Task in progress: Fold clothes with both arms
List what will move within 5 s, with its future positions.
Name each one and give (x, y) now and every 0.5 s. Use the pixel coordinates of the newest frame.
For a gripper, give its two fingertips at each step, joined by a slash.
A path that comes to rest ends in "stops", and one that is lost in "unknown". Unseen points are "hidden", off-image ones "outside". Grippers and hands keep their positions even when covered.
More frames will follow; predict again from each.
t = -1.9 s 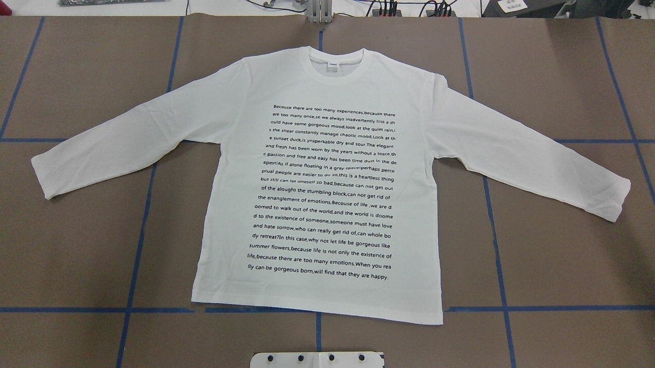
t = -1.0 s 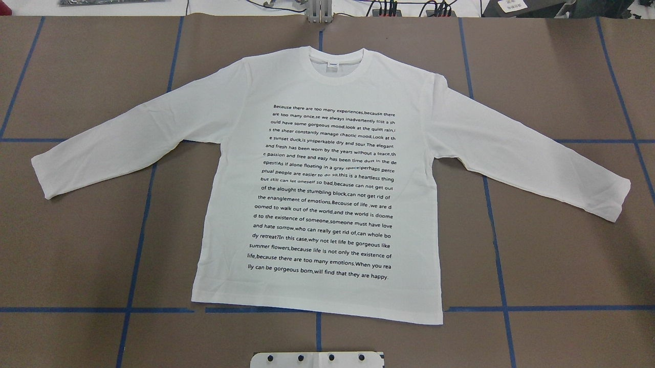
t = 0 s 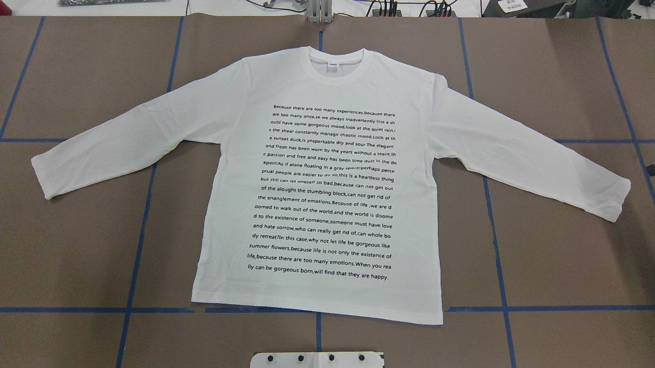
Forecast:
white long-sleeve printed shirt: (326, 178) (326, 178) (326, 178) (326, 178) (326, 178) (326, 178) (323, 178) (317, 178) (310, 180) (304, 181) (304, 181)
robot's right gripper: (650, 172)/outside (625, 173)/outside (615, 177)/(642, 175) (615, 182)/(639, 179) (618, 184)/(633, 182) (618, 180)/(619, 180) (581, 163)/(582, 163) (458, 137)/(459, 137) (340, 115)/(341, 115) (260, 131)/(261, 131) (241, 133)/(242, 134)

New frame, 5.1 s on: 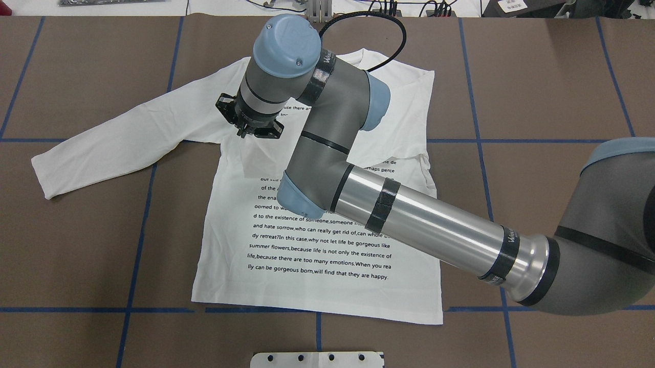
robot's left gripper: outside outside outside outside outside/(14, 150) (14, 148)/(41, 149) (25, 155)/(49, 157) (28, 160)/(51, 161) (29, 162)/(51, 163) (31, 163)/(48, 164) (43, 160)/(46, 160)
robot's right gripper: (241, 132)/(242, 133) (237, 130)/(239, 131) (227, 118)/(234, 122) (262, 108)/(280, 122) (344, 113)/(364, 127) (384, 121)/(404, 134) (391, 124)/(410, 137) stops

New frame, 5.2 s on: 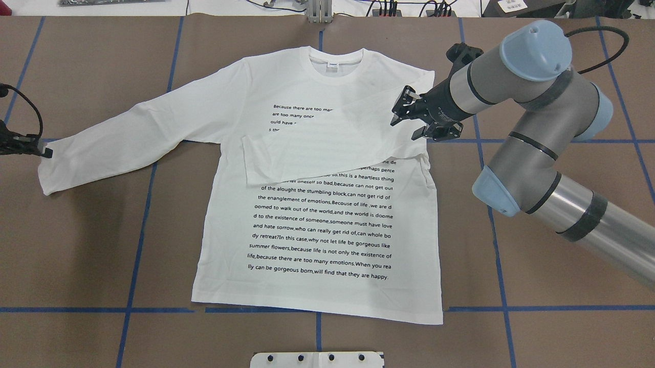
white long-sleeve printed shirt: (304, 181) (309, 181) (317, 182) (323, 186) stops
robot's left gripper: (51, 154)/(52, 154) (113, 134)/(113, 134) (279, 119)/(279, 118) (394, 124)/(395, 124) (414, 150)/(414, 150) (419, 147)/(424, 144) (369, 163)/(396, 149) (305, 162)/(333, 153) (288, 162)/(316, 154) stops
robot's right gripper: (393, 122)/(412, 136) (411, 105)/(442, 127) (474, 103)/(506, 121) (506, 108)/(539, 124) (513, 109)/(545, 125) (511, 109)/(543, 125) (478, 130)/(511, 149) (422, 207)/(453, 232) (410, 266)/(439, 294) (418, 284)/(445, 313) (420, 297)/(445, 324)

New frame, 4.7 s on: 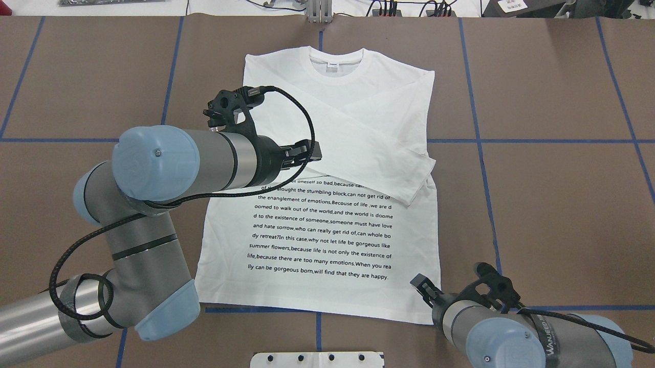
white long-sleeve printed shirt: (326, 188) (326, 188) (326, 188) (328, 190) (332, 193) (337, 196) stops
robot's left gripper: (288, 162)/(317, 154) (287, 162)/(316, 154) (287, 163)/(316, 154) (285, 163)/(314, 155) (251, 196)/(279, 188) (215, 266)/(244, 255) (203, 299)/(233, 285) (199, 311)/(228, 297) (197, 313)/(221, 301) (198, 315)/(220, 304) (203, 313)/(216, 307)
robot's right gripper: (419, 289)/(445, 317) (421, 302)/(445, 328) (424, 309)/(442, 328) (435, 320)/(436, 321) (453, 325)/(453, 325) (455, 328)/(456, 329) (454, 330)/(455, 331) (455, 324)/(456, 325) (456, 320)/(456, 321) stops

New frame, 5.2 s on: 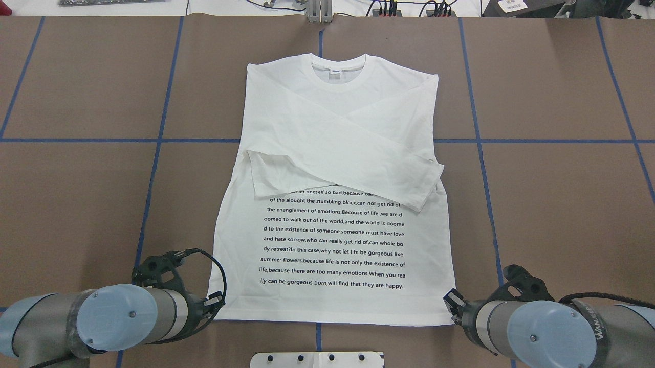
white long-sleeve printed shirt: (337, 196) (337, 201) (337, 206) (335, 205) (335, 198) (334, 175) (334, 149) (332, 141) (331, 138) (330, 135) (328, 132)
robot's left gripper: (207, 311)/(211, 309) (212, 311)/(212, 311) (219, 337)/(219, 336) (221, 345)/(221, 345) (221, 299)/(221, 298) (230, 210)/(230, 210) (224, 143)/(225, 143) (224, 103)/(224, 103) (229, 89)/(229, 89) stops
robot's right gripper: (456, 318)/(457, 318) (456, 317)/(457, 318) (456, 319)/(456, 320) (453, 320)/(454, 321) (457, 284)/(457, 285) (464, 199)/(464, 200) (455, 117)/(456, 118) (435, 81)/(435, 81) (430, 82)/(431, 82) (426, 82)/(427, 83) (424, 81)/(424, 82)

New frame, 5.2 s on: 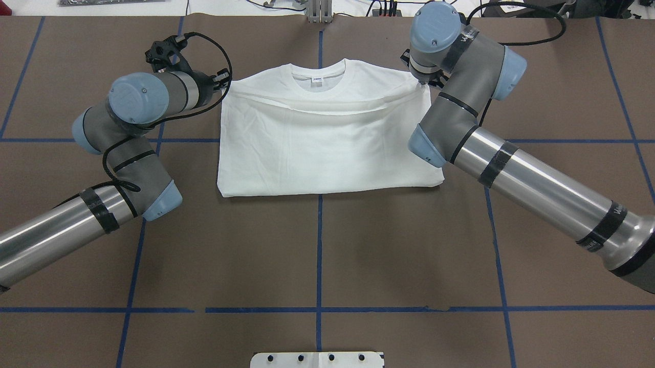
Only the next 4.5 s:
white long-sleeve printed shirt: (327, 131) (327, 130) (326, 130) (326, 130) (326, 130) (326, 130) (330, 135) (358, 180) (383, 235) (386, 242)
robot's left gripper: (223, 84)/(224, 84) (211, 88)/(219, 85) (203, 90)/(215, 84) (205, 93)/(218, 87) (206, 93)/(219, 87) (204, 93)/(218, 87) (205, 93)/(219, 86) (221, 97)/(235, 90) (235, 123)/(248, 113) (247, 171)/(265, 158)
robot's right gripper: (423, 81)/(423, 81) (418, 78)/(426, 84) (407, 78)/(435, 100) (421, 135)/(447, 161) (426, 161)/(449, 187) (430, 173)/(439, 184) (433, 184)/(434, 184) (443, 260)/(443, 261) outside (439, 366)/outside

